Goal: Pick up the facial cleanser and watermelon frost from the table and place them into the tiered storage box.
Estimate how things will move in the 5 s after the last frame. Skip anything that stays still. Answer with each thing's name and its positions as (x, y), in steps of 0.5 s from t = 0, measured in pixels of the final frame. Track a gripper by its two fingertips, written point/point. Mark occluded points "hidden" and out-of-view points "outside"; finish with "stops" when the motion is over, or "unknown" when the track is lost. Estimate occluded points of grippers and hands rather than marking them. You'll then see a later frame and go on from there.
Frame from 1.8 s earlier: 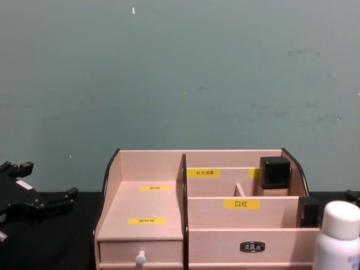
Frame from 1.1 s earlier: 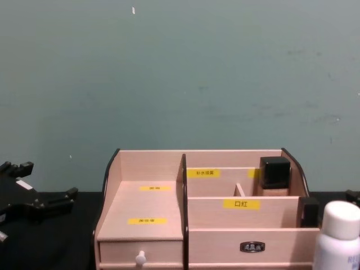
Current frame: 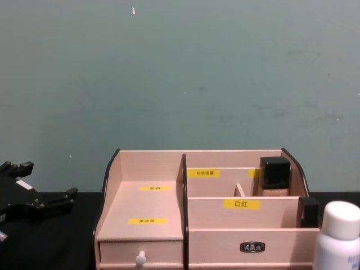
robot's right gripper: outside outside outside outside outside (339, 269)/outside (322, 263)/(358, 235) (314, 263)/(350, 235) (308, 261)/(344, 234) (311, 259)/(342, 235) (316, 255)/(337, 239)

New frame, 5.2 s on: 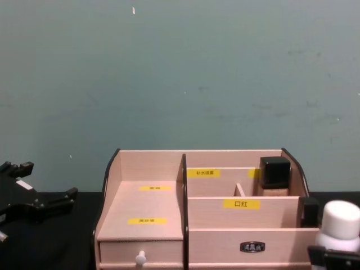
white spray bottle: (334, 267) (330, 228) (292, 164) (258, 143) (236, 135) (229, 139) (226, 145) (222, 163) (221, 175) (220, 177) (217, 179)
robot's right gripper: (315, 254)/(337, 238) (312, 209)/(333, 194) (272, 148)/(294, 137) (231, 126)/(254, 116) (214, 120)/(237, 111) (213, 125)/(234, 117) (211, 131)/(233, 123) (207, 154)/(228, 145) (207, 164)/(227, 155) (203, 165)/(230, 153) (211, 140)/(247, 126)

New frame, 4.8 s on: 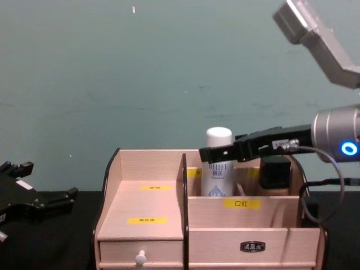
robot's right gripper: (204, 155)/(239, 141) (232, 134)/(268, 117) (296, 236)/(334, 201) outside outside outside outside outside/(273, 268) outside/(267, 268) outside outside

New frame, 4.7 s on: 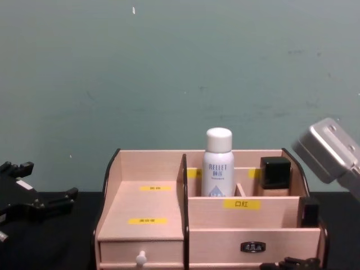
clear cream jar with blue lid: hidden hidden hidden hidden (156, 210) (150, 202) (147, 195) (146, 193) (149, 195) stops
robot's right gripper: outside outside outside outside/(249, 255) (157, 216)/(191, 193) (127, 191)/(161, 172) (129, 180)/(162, 163) (129, 182)/(160, 167) (131, 186)/(162, 172) (127, 188)/(166, 170) (135, 155)/(180, 138)

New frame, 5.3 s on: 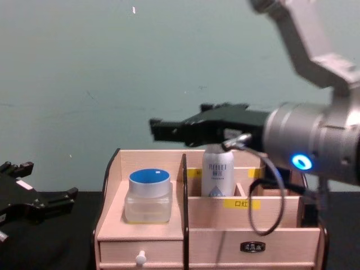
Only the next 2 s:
robot's right gripper: (155, 127)/(203, 110) (272, 88)/(328, 77) (325, 136)/outside (323, 163)/outside (323, 160)/outside

